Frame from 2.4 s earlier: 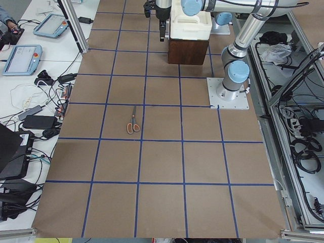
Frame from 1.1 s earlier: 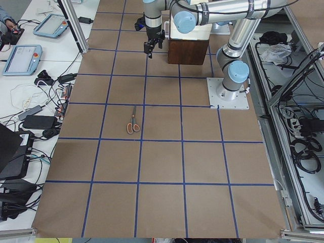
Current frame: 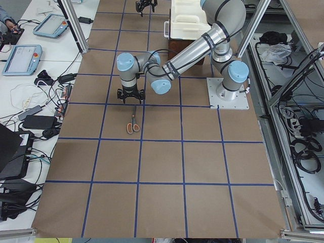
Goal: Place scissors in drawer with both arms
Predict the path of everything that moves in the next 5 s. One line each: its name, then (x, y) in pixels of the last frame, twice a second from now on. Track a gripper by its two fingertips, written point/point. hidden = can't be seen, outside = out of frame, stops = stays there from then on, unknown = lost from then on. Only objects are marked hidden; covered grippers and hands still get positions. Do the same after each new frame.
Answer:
orange-handled scissors: (133, 122) (133, 122) (133, 122) (133, 122) (133, 122) (133, 122) (132, 122) (131, 123) (130, 122) (128, 120) (125, 113)
robot's left gripper: (126, 103)/(140, 103) (123, 108)/(138, 108) (122, 110)/(136, 112) (124, 115)/(138, 118) (125, 119)/(139, 119) (127, 119)/(140, 120) (127, 120)/(138, 121) (129, 121)/(134, 122) (128, 121)/(134, 122) (126, 119)/(132, 120) (123, 111)/(129, 112)
robot's right gripper: (143, 18)/(154, 14) (147, 28)/(158, 24) (150, 32)/(161, 28) (152, 33)/(163, 28) (154, 33)/(164, 29) (154, 33)/(164, 29) (155, 33)/(165, 28) (157, 33)/(167, 28) (157, 34)/(167, 29) stops

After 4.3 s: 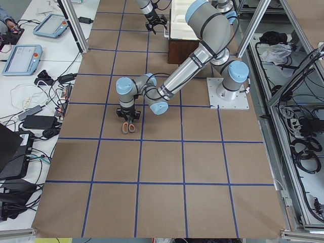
orange-handled scissors: (129, 122) (126, 115) (125, 107) (126, 97) (126, 87) (129, 80) (133, 74) (136, 68) (138, 64) (139, 62) (140, 60)
wooden drawer with white handle: (179, 32) (178, 32) (178, 32) (176, 32) (174, 32) (172, 32) (169, 32) (167, 32) (165, 32) (162, 32) (160, 32)
robot's left gripper: (127, 120)/(133, 121) (124, 113)/(129, 114) (123, 110)/(128, 111) (122, 99)/(127, 101) (124, 87)/(130, 89) (128, 76)/(134, 77) (133, 69)/(139, 70) (134, 68)/(140, 69) (135, 66)/(141, 67) (137, 62)/(143, 63) (138, 61)/(143, 62)
robot's right gripper: (157, 34)/(167, 30) (157, 36)/(167, 31) (155, 37)/(165, 32) (152, 37)/(163, 32) (151, 36)/(161, 32) (148, 37)/(158, 32) (145, 36)/(156, 32) (143, 36)/(154, 32) (140, 36)/(151, 33) (138, 36)/(149, 33) (136, 36)/(147, 33)

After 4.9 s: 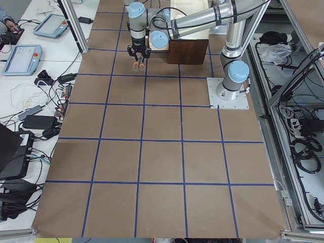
orange-handled scissors: (140, 60) (140, 60) (141, 60) (141, 60) (141, 58) (143, 53) (152, 38) (158, 28) (159, 26) (159, 28) (159, 29)
robot's left gripper: (138, 62)/(143, 62) (138, 61)/(144, 62) (138, 61)/(144, 62) (139, 62)/(144, 62) (139, 61)/(144, 62) (140, 55)/(146, 56) (148, 38)/(154, 39) (156, 28)/(161, 28) (156, 27)/(161, 27) (157, 29)/(162, 29) (156, 30)/(161, 30)
robot's right gripper: (136, 36)/(147, 33) (134, 36)/(145, 33) (133, 36)/(144, 32) (133, 34)/(144, 31) (132, 27)/(144, 25) (131, 15)/(142, 11) (135, 2)/outside outside outside outside outside

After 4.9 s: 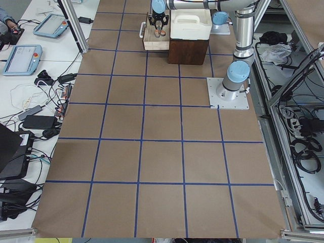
robot's left gripper: (157, 30)/(161, 30) (156, 32)/(161, 31) (156, 34)/(161, 34) (156, 35)/(161, 35) (157, 36)/(161, 35) (157, 34)/(162, 34) (157, 34)/(162, 33) (156, 33)/(162, 32) (150, 24)/(157, 24) (147, 23)/(155, 21) (140, 30)/(152, 25)

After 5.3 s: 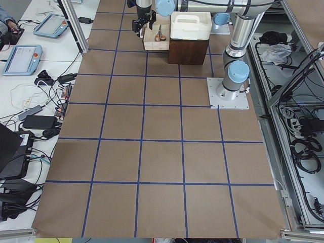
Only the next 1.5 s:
robot's left gripper: (139, 37)/(150, 30) (145, 37)/(152, 29) (156, 35)/(158, 25) (159, 35)/(160, 25)

